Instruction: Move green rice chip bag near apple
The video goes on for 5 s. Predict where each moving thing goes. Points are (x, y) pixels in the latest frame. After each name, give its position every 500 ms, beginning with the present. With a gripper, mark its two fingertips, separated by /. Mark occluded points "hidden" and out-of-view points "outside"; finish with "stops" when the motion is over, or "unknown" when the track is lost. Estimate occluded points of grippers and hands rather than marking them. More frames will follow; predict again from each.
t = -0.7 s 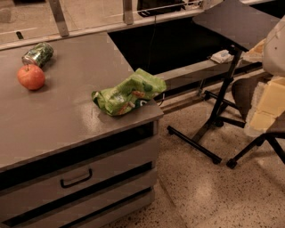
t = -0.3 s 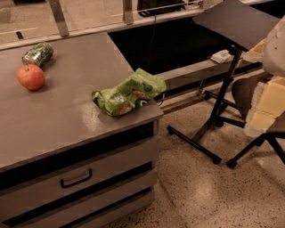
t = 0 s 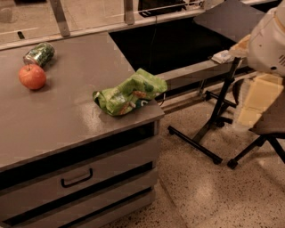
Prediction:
green rice chip bag: (129, 93) (129, 93) (129, 93) (129, 93) (128, 93) (124, 90) (114, 78) (104, 67) (90, 61) (79, 60) (80, 64)
robot gripper: (240, 129)/(230, 52) (195, 122)/(177, 52) (165, 119)/(147, 57) (145, 116)/(133, 65) (138, 106)/(131, 75) (132, 95)/(129, 77) (123, 81)/(120, 64) (114, 68)/(110, 51) (100, 61)/(97, 43) (89, 60)/(87, 42) (88, 63)/(84, 46)

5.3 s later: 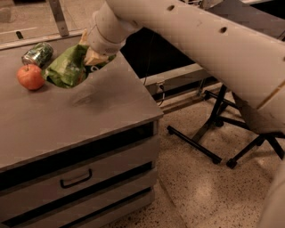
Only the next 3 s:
green rice chip bag: (77, 65) (69, 71) (63, 74) (64, 79) (65, 83) stops
robot gripper: (85, 65)/(81, 47) (78, 69)/(73, 53) (72, 72)/(67, 56) (72, 75)/(66, 60) (72, 79)/(64, 61) (88, 92)/(63, 38) (105, 89)/(80, 24)

